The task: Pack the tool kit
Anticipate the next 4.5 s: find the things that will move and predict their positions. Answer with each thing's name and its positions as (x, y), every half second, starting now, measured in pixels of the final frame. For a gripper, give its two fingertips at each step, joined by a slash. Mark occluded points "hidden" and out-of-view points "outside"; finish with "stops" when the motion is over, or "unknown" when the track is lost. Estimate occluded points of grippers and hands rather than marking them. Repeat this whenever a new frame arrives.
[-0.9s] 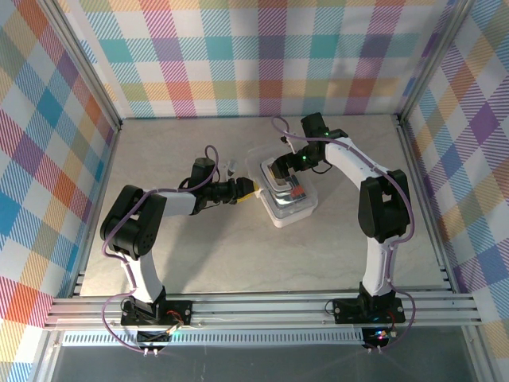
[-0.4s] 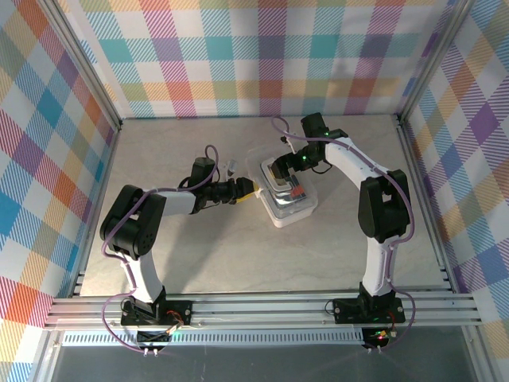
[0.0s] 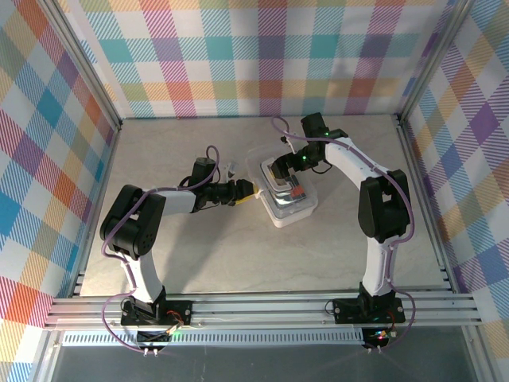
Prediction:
robot's left gripper: (250, 196)/(256, 191) (250, 196)/(256, 191) (249, 198)/(256, 193) (250, 198)/(257, 193) (254, 198)/(259, 192) (258, 192)/(261, 187) (253, 187)/(258, 182) (176, 137)/(203, 136) (153, 185)/(180, 180) (156, 188)/(183, 184)
robot's right gripper: (274, 176)/(293, 168) (274, 176)/(293, 168) (274, 176)/(293, 168) (274, 176)/(293, 168) (274, 174)/(293, 168) (273, 167)/(292, 162) (275, 164)/(296, 160) (344, 133)/(372, 133) (338, 186)/(365, 187) (335, 184)/(361, 183)

